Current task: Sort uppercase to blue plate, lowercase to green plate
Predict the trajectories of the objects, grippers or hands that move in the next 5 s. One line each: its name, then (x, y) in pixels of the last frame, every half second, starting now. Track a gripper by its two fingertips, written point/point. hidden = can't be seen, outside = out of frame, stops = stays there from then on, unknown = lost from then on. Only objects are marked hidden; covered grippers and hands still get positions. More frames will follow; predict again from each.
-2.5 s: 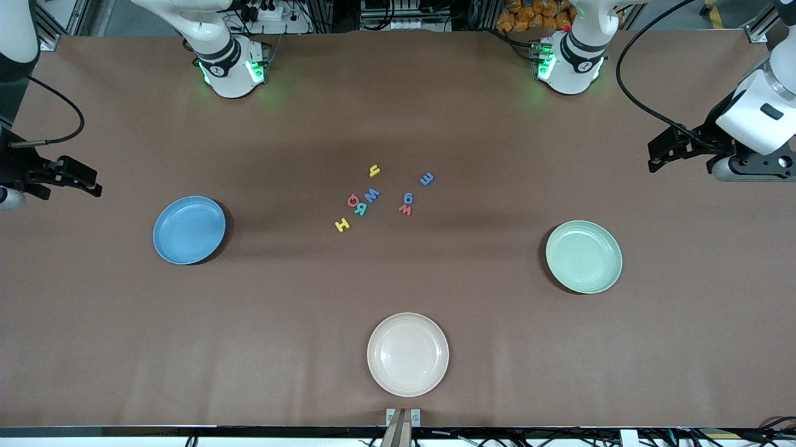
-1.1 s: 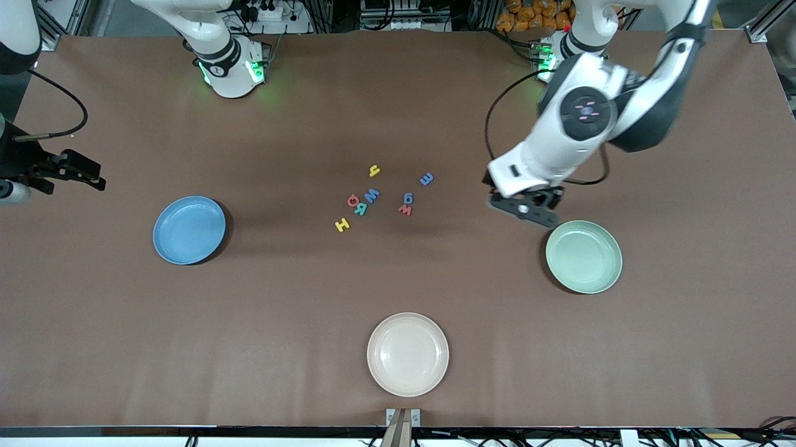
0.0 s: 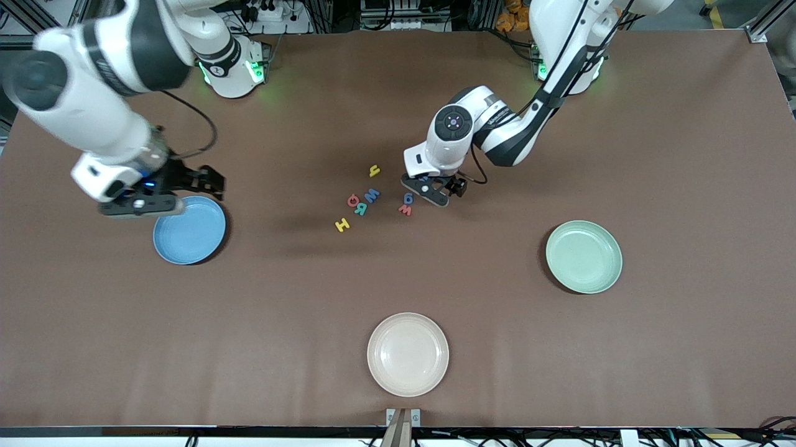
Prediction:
yellow letter H: (342, 225) hidden hidden hidden hidden (342, 225) (341, 225) hidden hidden (206, 235) (207, 236)
robot's left gripper: (421, 176)/(448, 192) (413, 172)/(438, 188) (412, 171)/(436, 187) (414, 171)/(437, 186) (416, 172)/(436, 186) (417, 174)/(435, 186) (417, 173)/(434, 185) (420, 174)/(435, 185) (425, 181)/(431, 185) (455, 208)/(464, 212) (556, 243)/(567, 245)
robot's right gripper: (180, 201)/(222, 198) (240, 225)/(277, 223) (301, 242)/(333, 238) (320, 246)/(349, 241) (330, 237)/(355, 231) (328, 232)/(349, 226) (333, 232)/(344, 228) (306, 239)/(317, 235) (215, 249)/(226, 243) (190, 236)/(201, 230) (196, 236)/(220, 224)

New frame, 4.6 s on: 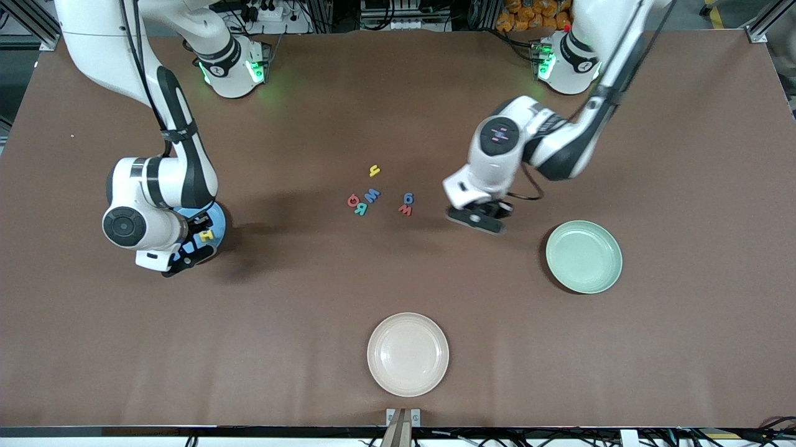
robot's left gripper: (473, 215)/(483, 218) (578, 247)/(589, 249) (591, 259)/(602, 260) (597, 269)/(629, 270) (613, 263)/(656, 265) (624, 250)/(671, 252) (628, 246)/(678, 248) (630, 245)/(679, 246) (598, 233)/(647, 238) (483, 193)/(524, 199) (414, 173)/(451, 180)
robot's right gripper: (188, 236)/(205, 228) (211, 234)/(234, 223) (295, 218)/(317, 207) (345, 205)/(364, 194) (342, 205)/(359, 194) (342, 205)/(358, 195) (346, 202)/(361, 194) (348, 202)/(358, 196) (320, 218)/(330, 211) (227, 241)/(237, 232) (194, 228)/(204, 220)

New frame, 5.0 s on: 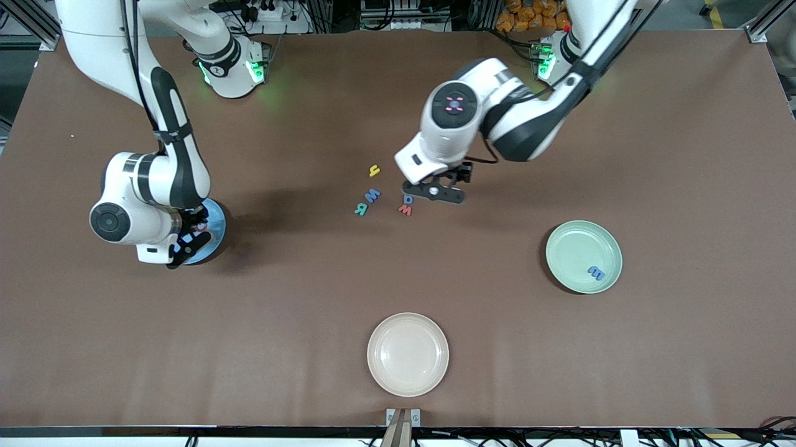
robot's left gripper: (415, 174)/(452, 181) (396, 174)/(430, 179) (392, 183)/(424, 187) (396, 189)/(423, 193) (399, 194)/(422, 197) (400, 196)/(420, 199) (403, 200)/(417, 202) (408, 205)/(417, 206) (449, 225)/(460, 225) (554, 257)/(566, 258) (584, 257)/(594, 258)
robot's right gripper: (194, 228)/(204, 220) (179, 223)/(198, 208) (205, 237)/(231, 220) (235, 243)/(264, 226) (237, 246)/(268, 231) (284, 223)/(317, 222) (331, 207)/(359, 216) (344, 205)/(367, 214) (347, 206)/(365, 213) (352, 205)/(366, 210) (357, 206)/(365, 209)

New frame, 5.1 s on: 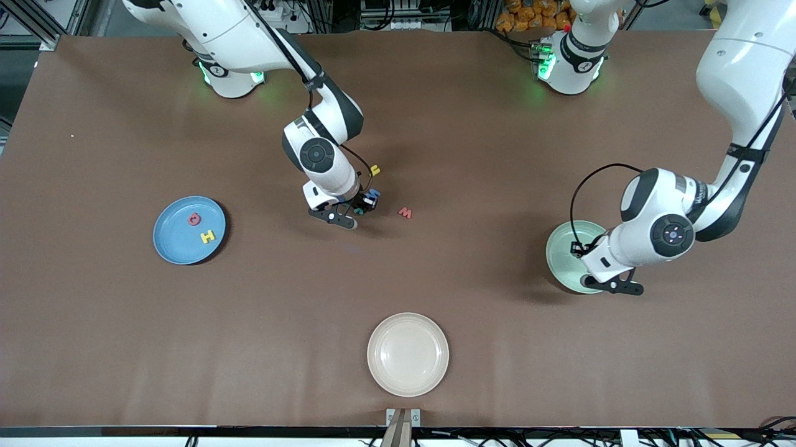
teal letter R: (361, 209) hidden hidden hidden (172, 223) hidden hidden hidden (173, 223) stops
robot's left gripper: (580, 256)/(590, 257) (571, 257)/(597, 261) (566, 256)/(603, 262) (540, 246)/(580, 253) (524, 243)/(564, 250) (475, 226)/(514, 228) (439, 221)/(475, 223) (419, 221)/(451, 210) (408, 225)/(432, 203) (404, 226)/(419, 199) (406, 226)/(420, 200)
robot's right gripper: (357, 206)/(365, 209) (315, 218)/(324, 219) (243, 224)/(253, 222) (180, 218)/(190, 215) (165, 219)/(179, 214) (163, 222)/(186, 216) (199, 232)/(221, 226) (221, 239)/(245, 231) (244, 235)/(271, 224) (248, 234)/(280, 219) (251, 232)/(282, 217)

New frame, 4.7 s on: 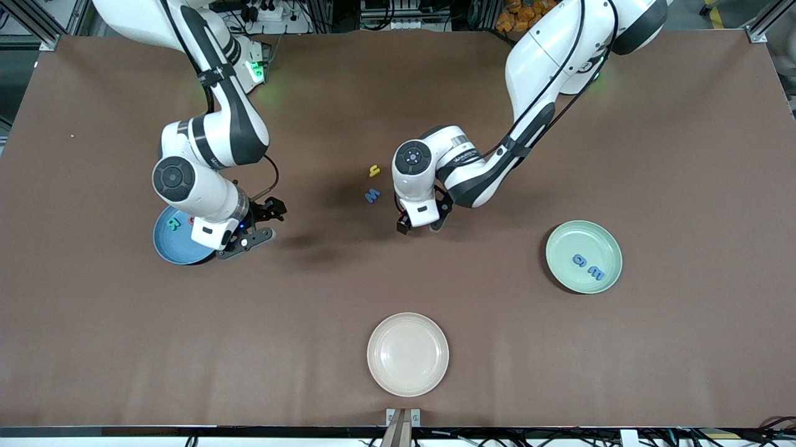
robot's left gripper: (407, 227)/(421, 200) (404, 223)/(417, 198) (402, 220)/(412, 201) (402, 219)/(410, 204) (405, 220)/(410, 212) (427, 241)/(433, 234) (480, 254)/(488, 248) (540, 254)/(550, 250) (579, 248)/(590, 245) (581, 246)/(591, 243) (572, 252)/(601, 245)
robot's right gripper: (248, 233)/(280, 218) (251, 232)/(282, 217) (263, 232)/(293, 215) (286, 236)/(312, 216) (310, 227)/(334, 207) (332, 217)/(355, 198) (361, 204)/(384, 188) (366, 203)/(385, 186) (366, 203)/(383, 188) (368, 203)/(378, 193) (367, 203)/(378, 193)

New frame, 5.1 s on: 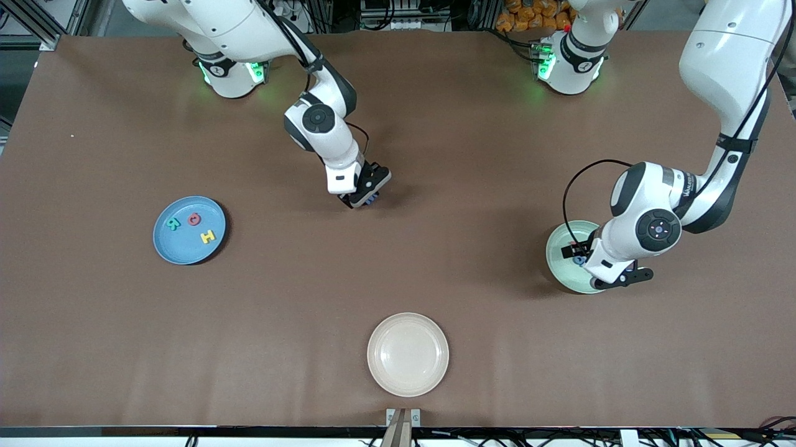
blue uppercase letter M: (372, 195) hidden hidden hidden (211, 209) hidden hidden (206, 216) stops
robot's left gripper: (570, 253)/(602, 246) (554, 253)/(590, 248) (492, 226)/(529, 230) (419, 178)/(452, 192) (389, 161)/(413, 184) (373, 159)/(393, 183) (368, 158)/(386, 181) stops
robot's right gripper: (365, 204)/(375, 194) (322, 221)/(333, 210) (231, 228)/(242, 217) (203, 211)/(214, 201) (199, 211)/(215, 196) (213, 213)/(231, 199) (207, 225)/(228, 213) (108, 226)/(145, 218) (50, 202)/(95, 199) (37, 196)/(85, 193) (30, 188)/(79, 188)

